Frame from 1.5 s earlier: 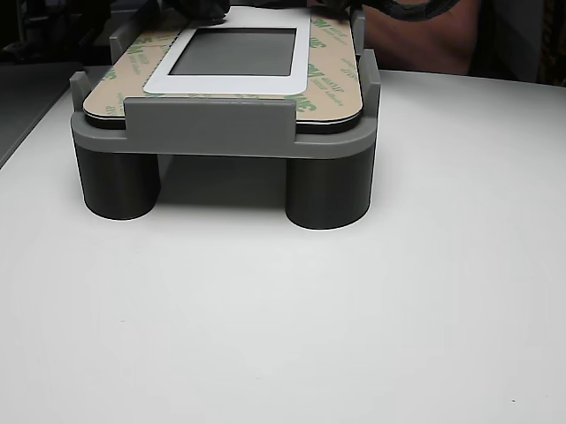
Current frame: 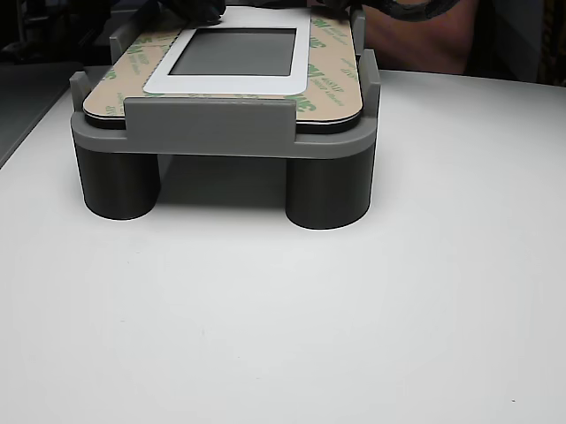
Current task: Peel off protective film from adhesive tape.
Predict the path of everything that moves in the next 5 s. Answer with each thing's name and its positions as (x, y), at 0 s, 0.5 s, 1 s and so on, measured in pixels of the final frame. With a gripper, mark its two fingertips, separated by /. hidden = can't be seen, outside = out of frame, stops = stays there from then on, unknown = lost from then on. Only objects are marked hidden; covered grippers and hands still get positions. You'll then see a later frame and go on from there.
left gripper: (216, 21)/(223, 11) (214, 20)/(221, 10) (211, 18)/(218, 9) (211, 16)/(218, 7) (212, 14)/(219, 5) (211, 11)/(218, 4) stops

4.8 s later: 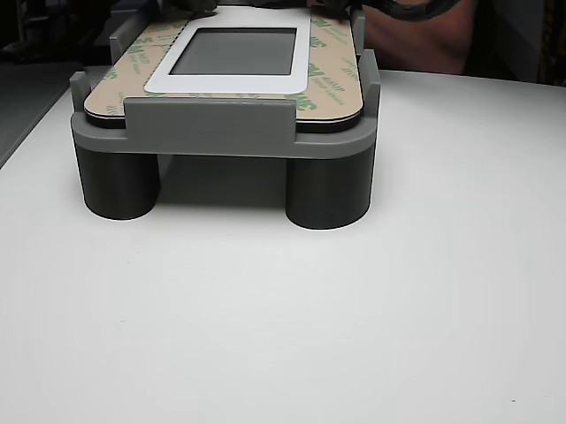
left gripper: (210, 11)/(216, 4) (209, 9)/(215, 3) (209, 7)/(215, 2) (208, 5)/(214, 1) (205, 5)/(212, 1) (201, 7)/(209, 2) (198, 8)/(205, 2) (199, 11)/(206, 4) (202, 14)/(210, 7) (206, 18)/(214, 9) outside

